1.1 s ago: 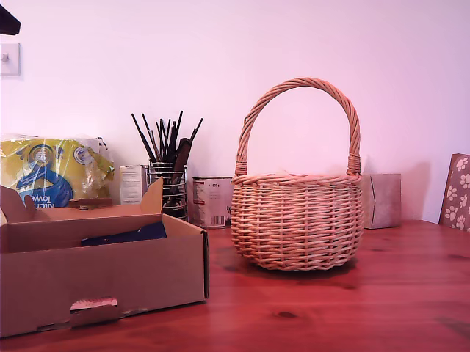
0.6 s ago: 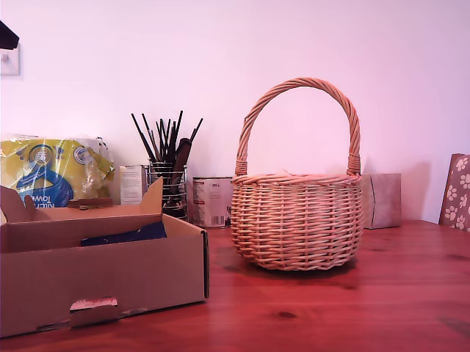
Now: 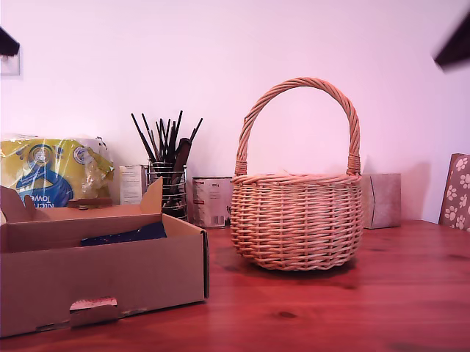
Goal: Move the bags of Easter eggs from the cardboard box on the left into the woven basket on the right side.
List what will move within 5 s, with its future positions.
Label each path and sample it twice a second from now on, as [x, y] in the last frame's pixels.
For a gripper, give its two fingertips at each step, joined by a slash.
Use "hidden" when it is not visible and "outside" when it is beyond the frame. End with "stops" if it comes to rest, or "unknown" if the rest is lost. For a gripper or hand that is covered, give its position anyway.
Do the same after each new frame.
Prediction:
green and blue bag of Easter eggs: [126, 254] [126, 254] [126, 254] [126, 254] [131, 254] [133, 248] [144, 184] [199, 110] [286, 96] [297, 146] [311, 167]
left gripper: [15, 54]/[19, 46] [51, 118]/[74, 112] [88, 182]/[129, 177] [98, 244]/[147, 238] [105, 269]/[134, 264] [113, 265]/[127, 262] [136, 199]/[146, 194] [201, 126]/[209, 119] [292, 121]/[298, 113] [298, 170]/[308, 164] [281, 149]/[308, 146]
right gripper: [441, 68]/[434, 59] [422, 52]/[414, 42] [403, 36]/[394, 25] [395, 30]/[385, 17] [394, 29]/[384, 17] [395, 30]/[385, 18] [395, 30]/[385, 18] [395, 30]/[385, 18] outside outside outside

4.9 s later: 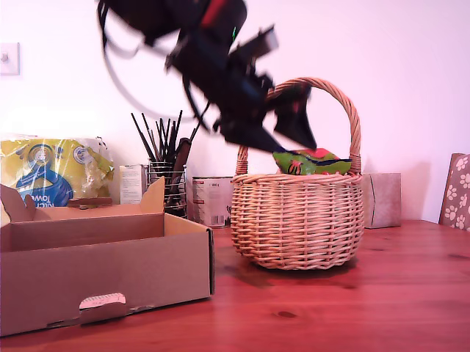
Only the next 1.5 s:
left gripper: [283, 152]/[314, 148] [272, 139]/[283, 136] [228, 45]/[234, 41] [99, 13]/[106, 10]

